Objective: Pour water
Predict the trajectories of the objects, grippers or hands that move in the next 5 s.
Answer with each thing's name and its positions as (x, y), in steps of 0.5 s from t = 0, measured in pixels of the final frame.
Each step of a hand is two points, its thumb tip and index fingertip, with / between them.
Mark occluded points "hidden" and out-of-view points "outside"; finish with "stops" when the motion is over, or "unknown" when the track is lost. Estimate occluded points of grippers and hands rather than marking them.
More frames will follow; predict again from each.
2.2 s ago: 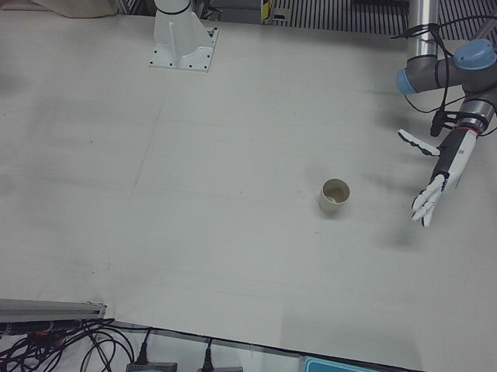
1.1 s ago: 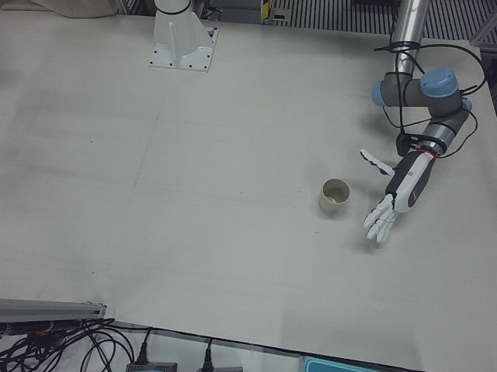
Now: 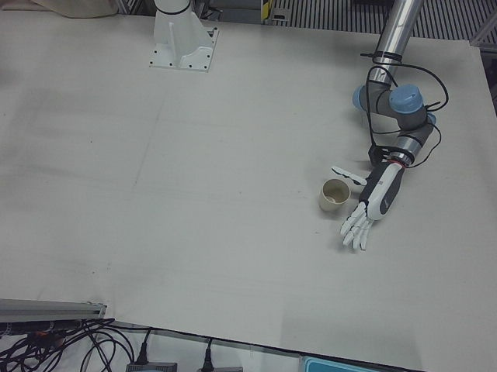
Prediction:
beige cup: (334, 195) (334, 195) (334, 195) (334, 196) (332, 195) (329, 193) (313, 180) (302, 170) stops
right robot hand: (332, 167)/(341, 234) (329, 167)/(336, 234) (326, 168)/(331, 228) (321, 172)/(323, 215) (317, 179)/(319, 208) (314, 185)/(316, 203) (306, 170)/(298, 190) (300, 159)/(285, 181) stops

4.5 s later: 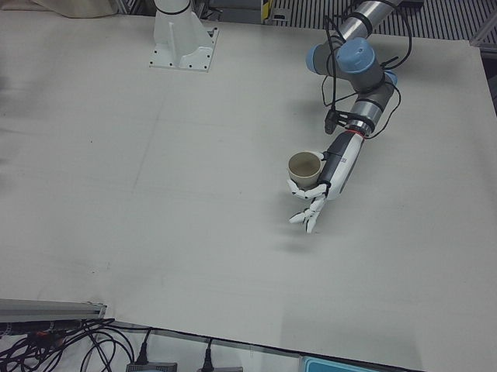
beige cup: (304, 169) (304, 169) (306, 168) (286, 163) (216, 149) (161, 136) (139, 129) (118, 121) (121, 125) (199, 152) (275, 177)
right robot hand: (303, 157)/(288, 181) (303, 157)/(288, 180) (305, 157)/(290, 179) (285, 151)/(270, 173) (216, 137)/(200, 157) (162, 124)/(144, 143) (141, 117)/(122, 135) (120, 109)/(101, 128) (124, 113)/(104, 132) (200, 138)/(181, 160) (274, 161)/(256, 185)

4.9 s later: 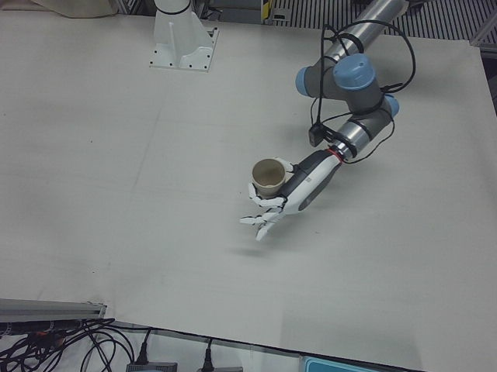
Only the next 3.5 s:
beige cup: (269, 177) (311, 181) (353, 185) (368, 188) (360, 190) (352, 191) (346, 193) (342, 194)
right robot hand: (268, 160)/(250, 184) (307, 165)/(293, 189) (347, 170)/(335, 193) (359, 169)/(351, 196) (348, 163)/(344, 197) (341, 159)/(339, 207) (337, 158)/(335, 226) (334, 157)/(333, 239)

